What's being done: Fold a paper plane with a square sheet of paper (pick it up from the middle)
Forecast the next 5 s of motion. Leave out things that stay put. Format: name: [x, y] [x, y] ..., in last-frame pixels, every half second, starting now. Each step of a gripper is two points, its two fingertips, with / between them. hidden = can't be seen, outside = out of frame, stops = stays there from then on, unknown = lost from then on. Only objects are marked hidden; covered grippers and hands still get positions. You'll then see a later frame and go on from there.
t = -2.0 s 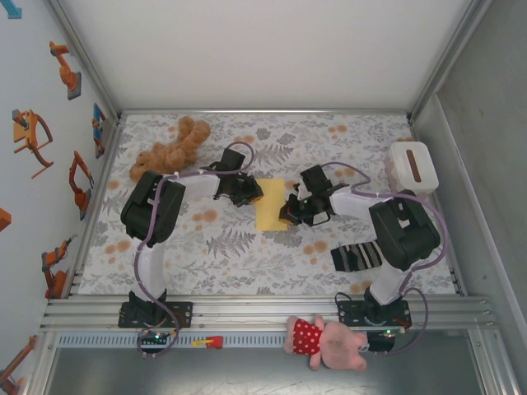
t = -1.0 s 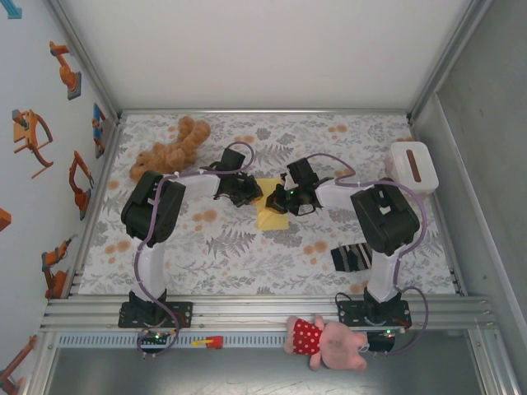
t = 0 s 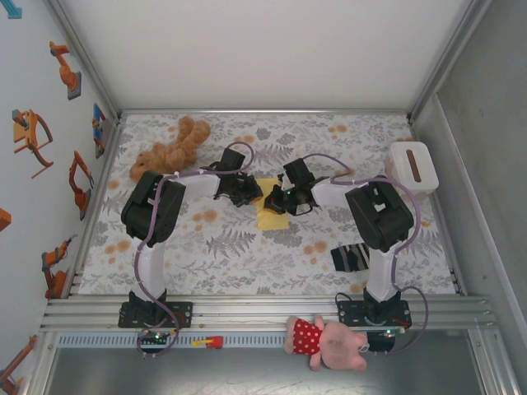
robot's left gripper: [260, 198]/[262, 197] [261, 198]/[262, 197] [261, 199]/[263, 197] [261, 199]/[263, 198] [261, 199]/[263, 197] [261, 199]/[263, 198] [261, 199]/[263, 197] [241, 190]/[246, 187] [240, 201]/[245, 197] [258, 202]/[260, 201] [262, 203]/[262, 203]

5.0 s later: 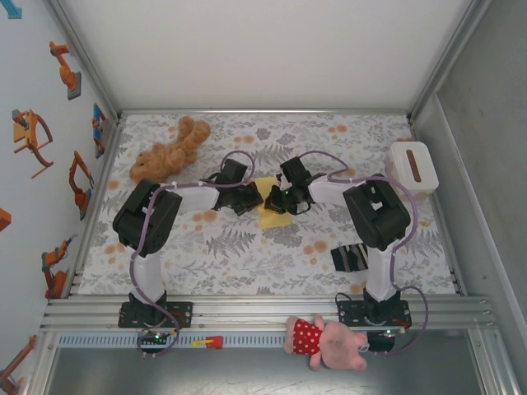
robot's left gripper: [262, 203]/[262, 203] [262, 204]/[262, 204] [263, 205]/[263, 204] [265, 204]/[265, 204] [266, 204]/[266, 204] [266, 204]/[267, 203] [269, 206]/[271, 205] [267, 215]/[269, 214] stops
robot's right gripper: [266, 209]/[266, 209] [265, 203]/[265, 203] [276, 203]/[283, 205] stops

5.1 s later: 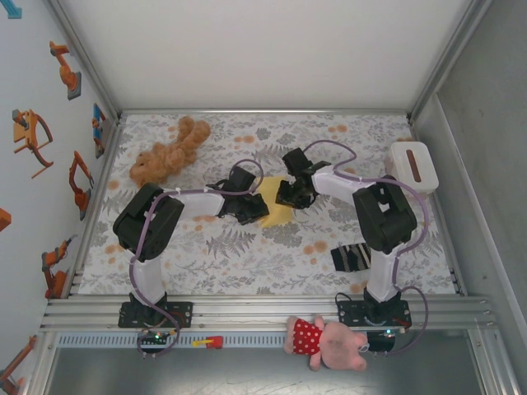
robot's left gripper: [266, 216]/[268, 215] [266, 216]/[267, 215] [266, 216]/[267, 215] [266, 216]/[267, 215] [267, 205]/[268, 204] [269, 212]/[271, 212] [268, 220]/[269, 220] [268, 223]/[269, 223] [268, 223]/[269, 223] [265, 224]/[266, 223] [264, 225]/[265, 225]
robot's right gripper: [280, 202]/[286, 204] [275, 200]/[275, 201] [271, 208]/[271, 208] stops

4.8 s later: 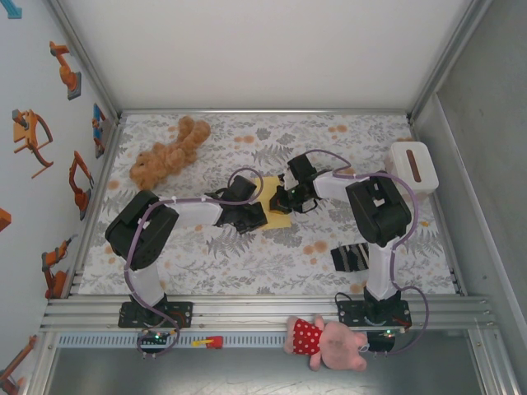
robot's left gripper: [265, 224]/[266, 224] [253, 234]/[254, 233] [266, 216]/[266, 216] [264, 219]/[264, 219] [264, 219]/[264, 219] [263, 219]/[263, 219] [263, 218]/[264, 218] [261, 204]/[265, 202] [259, 207]/[263, 205] [259, 207]/[263, 204] [255, 205]/[259, 202]
robot's right gripper: [270, 210]/[270, 210] [270, 210]/[270, 210] [270, 210]/[270, 210] [270, 208]/[270, 208] [269, 211]/[269, 211] [275, 209]/[275, 209] [293, 192]/[293, 192] [282, 201]/[288, 206] [279, 200]/[284, 205] [276, 205]/[279, 208] [274, 202]/[275, 202]

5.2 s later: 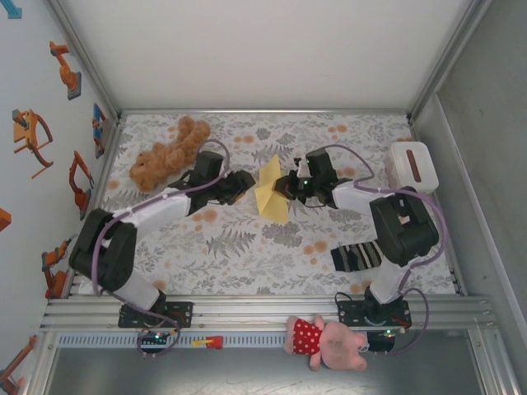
yellow folded paper: [272, 191] [258, 159] [257, 155] [258, 153] [249, 159] [239, 167] [243, 178] [247, 189] [249, 195] stops
robot's left gripper: [246, 191]/[255, 184] [246, 185]/[258, 171] [253, 177]/[258, 169] [255, 172]/[257, 170] [251, 177]/[252, 176] [226, 176]/[228, 176] [232, 187]/[234, 187] [254, 204]/[267, 206] [248, 192]/[260, 188] [245, 195]/[250, 193] [245, 199]/[250, 197]
robot's right gripper: [272, 189]/[272, 189] [262, 157]/[262, 157] [263, 155]/[263, 155] [265, 157]/[265, 157] [284, 163]/[289, 169] [304, 166]/[313, 171] [323, 169]/[331, 174] [325, 175]/[333, 180] [290, 189]/[293, 191] [254, 205]/[255, 205] [256, 213]/[256, 213]

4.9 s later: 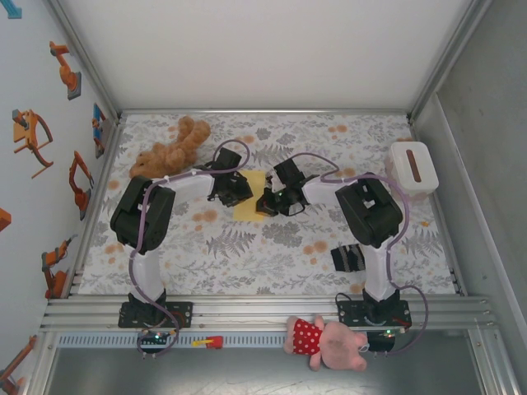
robot's left gripper: [245, 199]/[250, 197] [246, 200]/[249, 198] [246, 199]/[252, 196] [228, 205]/[241, 197] [230, 213]/[239, 206] [234, 219]/[240, 214] [242, 209]/[249, 204] [244, 204]/[248, 200] [247, 202]/[247, 201] [252, 202]/[252, 202] [254, 202]/[254, 202]
robot's right gripper: [256, 211]/[256, 211] [261, 219]/[261, 219] [267, 224]/[268, 224] [260, 204]/[260, 204] [260, 208]/[260, 208] [260, 208]/[260, 208] [261, 208]/[261, 208] [261, 208]/[261, 208] [264, 207]/[266, 208] [264, 202]/[274, 200] [254, 215]/[262, 208]

